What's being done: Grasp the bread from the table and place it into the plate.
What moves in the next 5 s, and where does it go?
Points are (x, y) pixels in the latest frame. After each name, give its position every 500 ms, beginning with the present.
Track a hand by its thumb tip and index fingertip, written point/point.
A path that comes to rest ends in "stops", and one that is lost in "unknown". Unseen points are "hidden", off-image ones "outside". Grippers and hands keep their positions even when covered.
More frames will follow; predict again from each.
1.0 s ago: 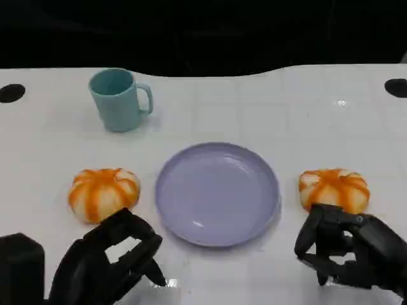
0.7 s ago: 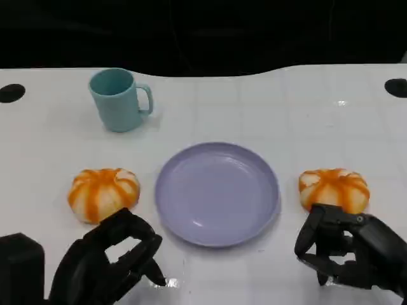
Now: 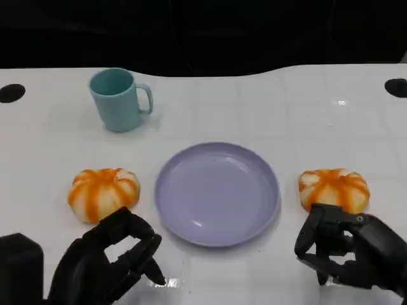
orange-striped bread bun: (335, 196) (335, 196) (335, 196) (335, 196) (335, 196) (335, 196) (335, 196) (332, 195) (330, 193) (329, 183) (321, 159)
hand on the right: (298, 257)/(298, 254) (300, 247)/(295, 240) (308, 233)/(289, 200) (318, 239)/(293, 195) (329, 245)/(297, 190) (337, 247)/(300, 185) (337, 234)/(301, 184) (330, 229)/(296, 184) (319, 221)/(293, 188) (312, 209)/(295, 181) (304, 188)/(289, 160)

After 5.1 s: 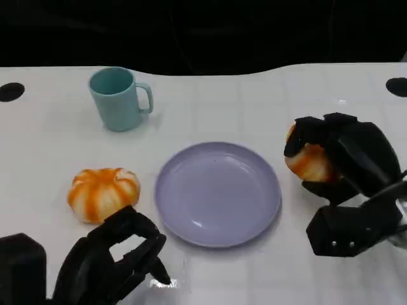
orange-striped bread bun: (319, 154) (291, 158) (267, 165) (242, 171) (221, 179) (212, 191) (203, 202) stops
hand on the left: (164, 236)/(156, 236) (165, 236)/(158, 236) (167, 238)/(160, 238) (169, 240)/(162, 240) (171, 241)/(163, 241) (170, 241)/(163, 240) (170, 240)/(162, 240) (171, 241)/(163, 240) (172, 241)/(165, 240) (171, 240)/(163, 239) (167, 240)/(160, 239)
hand on the right: (303, 184)/(287, 155) (279, 189)/(263, 164) (258, 197)/(237, 165) (238, 205)/(210, 166) (223, 211)/(191, 166) (231, 212)/(200, 161) (239, 213)/(209, 157) (268, 233)/(247, 212) (299, 252)/(300, 247) (307, 265)/(310, 260) (301, 263)/(304, 259)

